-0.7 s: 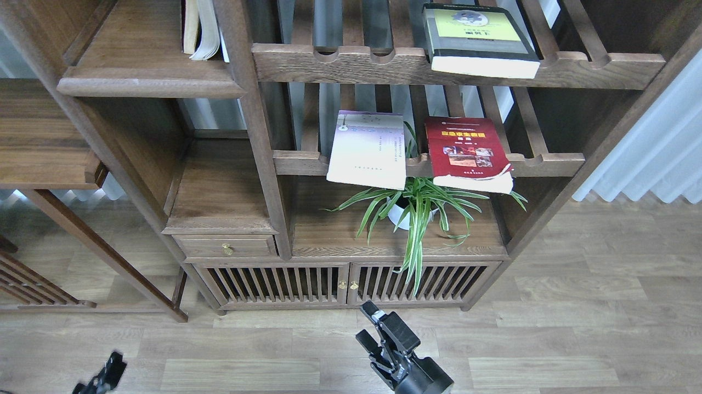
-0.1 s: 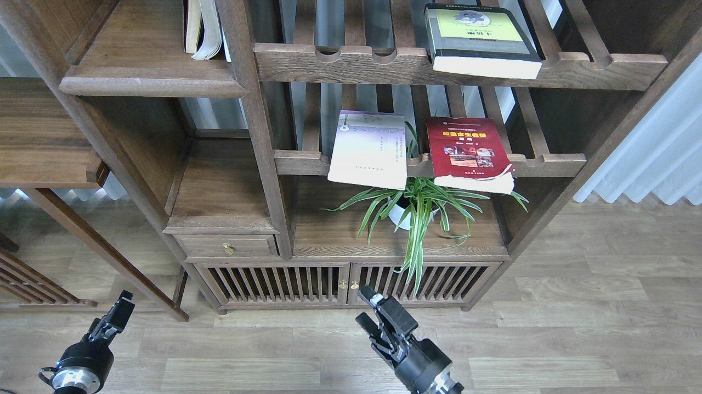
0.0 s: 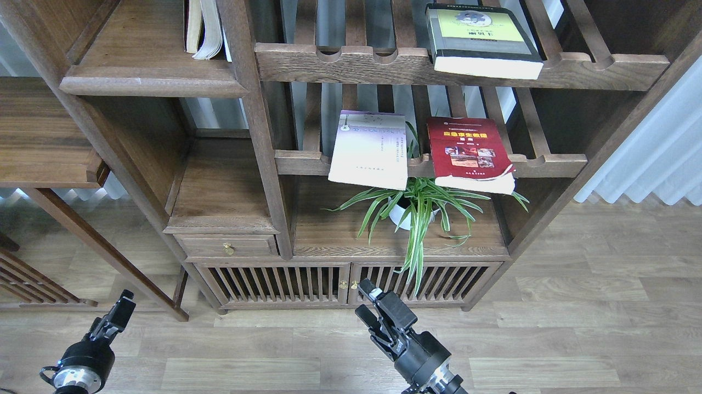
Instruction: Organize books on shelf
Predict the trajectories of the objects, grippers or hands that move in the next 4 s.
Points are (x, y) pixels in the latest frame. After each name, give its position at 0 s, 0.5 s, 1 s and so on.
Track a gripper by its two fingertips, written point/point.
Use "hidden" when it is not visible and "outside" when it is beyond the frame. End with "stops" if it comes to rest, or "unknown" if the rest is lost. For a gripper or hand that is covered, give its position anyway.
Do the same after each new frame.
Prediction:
red book: (469, 153) (469, 153) (469, 153) (469, 153) (471, 152) (472, 151) (472, 151) (478, 143) (486, 132)
left gripper: (126, 291)/(133, 302) (132, 292)/(138, 303) (133, 294)/(140, 305) (126, 300)/(132, 311) (122, 304)/(129, 315) (119, 306)/(126, 317) (116, 309)/(123, 320) stops
right gripper: (364, 282)/(360, 310) (369, 267)/(367, 294) (377, 245)/(377, 271) (404, 201)/(401, 226) (443, 163)/(436, 192) (465, 151)/(459, 181) (473, 155)/(469, 182) (479, 155)/(475, 181) (486, 154)/(481, 180)

